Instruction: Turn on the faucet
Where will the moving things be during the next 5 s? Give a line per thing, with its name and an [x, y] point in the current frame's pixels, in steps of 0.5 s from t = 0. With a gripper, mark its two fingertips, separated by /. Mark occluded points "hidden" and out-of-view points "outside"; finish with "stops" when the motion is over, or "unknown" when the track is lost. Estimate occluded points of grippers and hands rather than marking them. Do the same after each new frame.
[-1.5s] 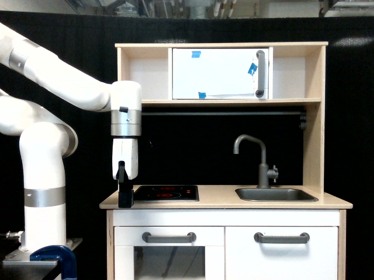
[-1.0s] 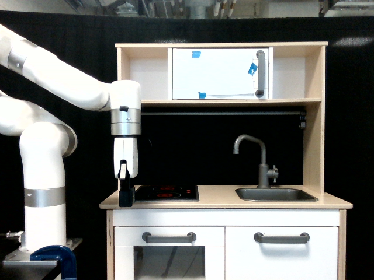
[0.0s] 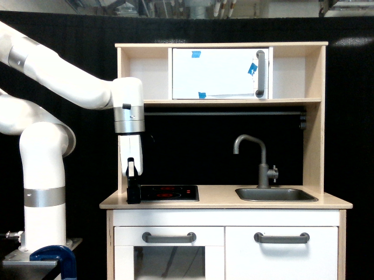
gripper: [136, 195]/[135, 201] [152, 189]/[170, 196] [170, 183]/[198, 188] [176, 175]/[207, 179] [179, 169]/[210, 173] [176, 172]/[207, 174] [177, 170]/[208, 171] [178, 167]/[209, 168] [177, 167]/[207, 167] [176, 165]/[207, 165] [176, 162]/[206, 163]

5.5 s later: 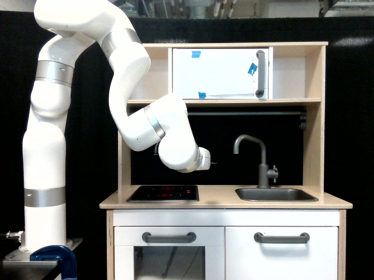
gripper: [177, 162]/[207, 162] [180, 159]/[210, 159] [185, 157]/[215, 157] [189, 152]/[218, 152] [195, 147]/[223, 147] [199, 142]/[226, 142] [204, 145]/[230, 145] [209, 142]/[234, 142] [210, 144]/[234, 144] stops

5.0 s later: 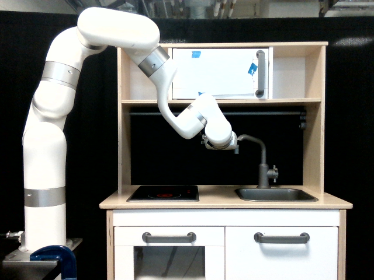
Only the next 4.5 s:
gray faucet: [258, 157] [259, 158] [261, 158] [263, 159] [265, 159] stops
gripper: [211, 145]/[235, 145] [216, 146]/[241, 146] [221, 146]/[245, 146] [227, 146]/[252, 146] [232, 145]/[258, 145] [238, 144]/[264, 144] [241, 144]/[267, 144] [242, 143]/[268, 143] [238, 141]/[264, 141] [228, 136]/[255, 136]

